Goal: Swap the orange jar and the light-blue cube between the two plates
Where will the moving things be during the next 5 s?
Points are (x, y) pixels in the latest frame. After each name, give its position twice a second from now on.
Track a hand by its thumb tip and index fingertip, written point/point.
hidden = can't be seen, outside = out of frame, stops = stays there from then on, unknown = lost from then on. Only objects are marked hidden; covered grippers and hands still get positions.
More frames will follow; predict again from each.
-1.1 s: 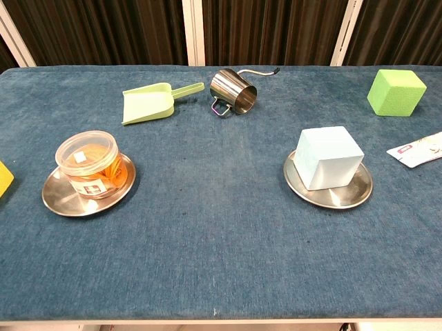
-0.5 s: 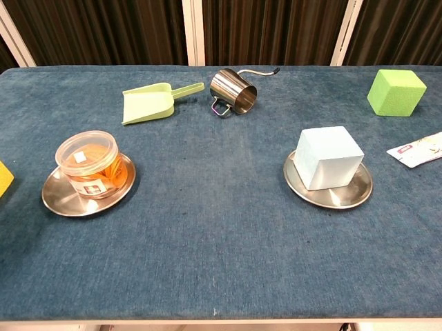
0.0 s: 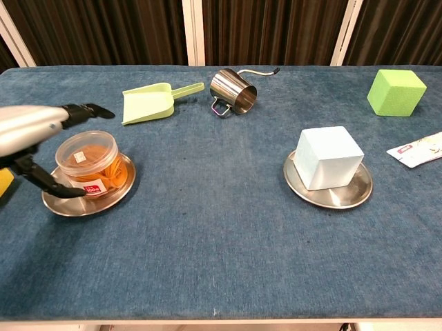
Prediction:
orange jar with clear lid: (92, 165) (104, 145) (174, 117) (191, 127) (186, 131) (186, 131) (186, 131) (186, 131) (186, 131) (186, 131) (189, 126)
light-blue cube: (328, 158) (328, 158) (328, 158) (328, 158) (328, 158) (326, 155) (301, 154) (226, 197) (218, 200) stops
left robot hand: (86, 192)/(114, 115) (113, 167)/(120, 113) (182, 138)/(186, 89) (196, 155)/(212, 82) (19, 134)/(43, 28) outside outside outside outside outside outside
right robot hand: outside outside outside outside (407, 185)/(356, 101) (328, 174)/(292, 119) (301, 174)/(271, 124) (232, 219)/(189, 155) (216, 171)/(178, 94) (190, 146)/(175, 82) (179, 145)/(170, 96)

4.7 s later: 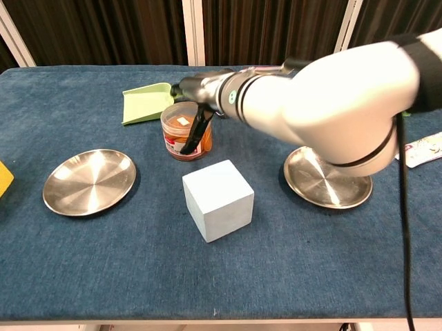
orange jar with clear lid: (186, 131) (191, 122) (287, 118) (322, 152) (328, 159) stops
light-blue cube: (218, 200) (218, 200) (218, 200) (218, 200) (218, 200) (218, 200) (218, 200) (215, 189) (145, 165) (81, 156) (86, 168)
left robot hand: outside outside outside outside outside (191, 263)/(232, 146) (215, 249)/(248, 146) (227, 222)/(245, 150) (157, 190)/(168, 139) (89, 180)/(105, 119) (86, 196)/(113, 111)
right robot hand: (182, 152)/(172, 96) (177, 139)/(168, 97) (275, 140)/(261, 101) (315, 174)/(288, 131) (352, 179)/(314, 104) outside outside outside outside outside outside

